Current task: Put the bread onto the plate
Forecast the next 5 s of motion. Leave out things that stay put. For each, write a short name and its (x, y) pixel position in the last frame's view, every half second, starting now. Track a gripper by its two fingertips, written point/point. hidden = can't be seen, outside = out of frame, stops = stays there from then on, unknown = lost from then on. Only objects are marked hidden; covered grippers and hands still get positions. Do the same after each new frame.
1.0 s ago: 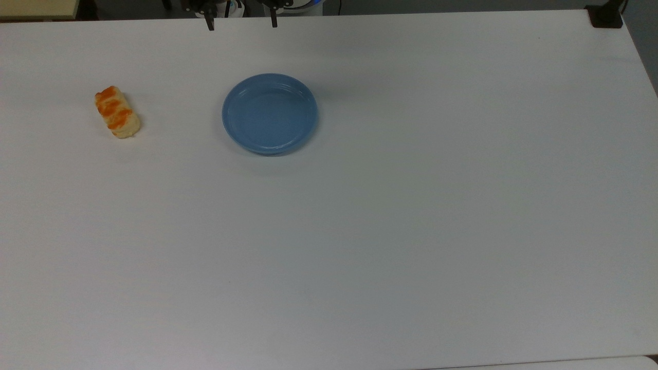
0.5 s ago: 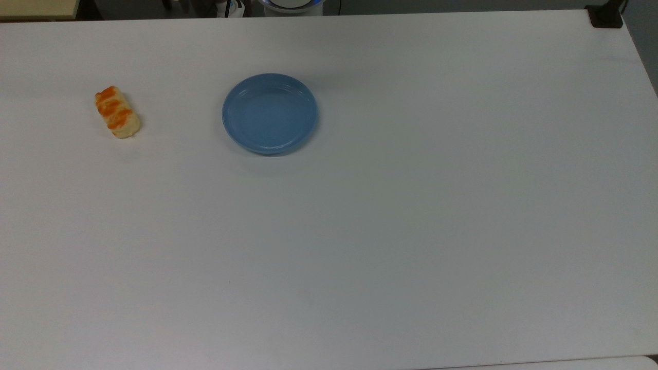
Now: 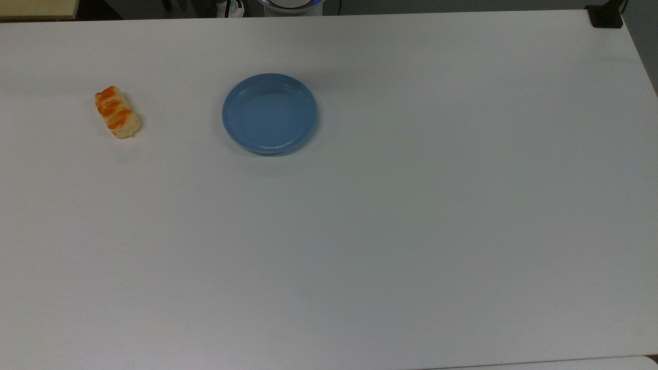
toasted bread: (117, 112) (117, 112) (117, 112) (117, 112) (117, 112) (118, 112) (118, 103) (159, 92) (252, 97) (282, 106) (279, 116)
black two-finger gripper: outside outside (114, 46)/(175, 41) (108, 83)/(165, 75) (106, 120)/(157, 108) (110, 131)/(147, 122) (117, 125)/(138, 122) (157, 113)/(177, 111) (246, 118)/(265, 117) (272, 124)/(292, 124) (259, 125)/(294, 128)

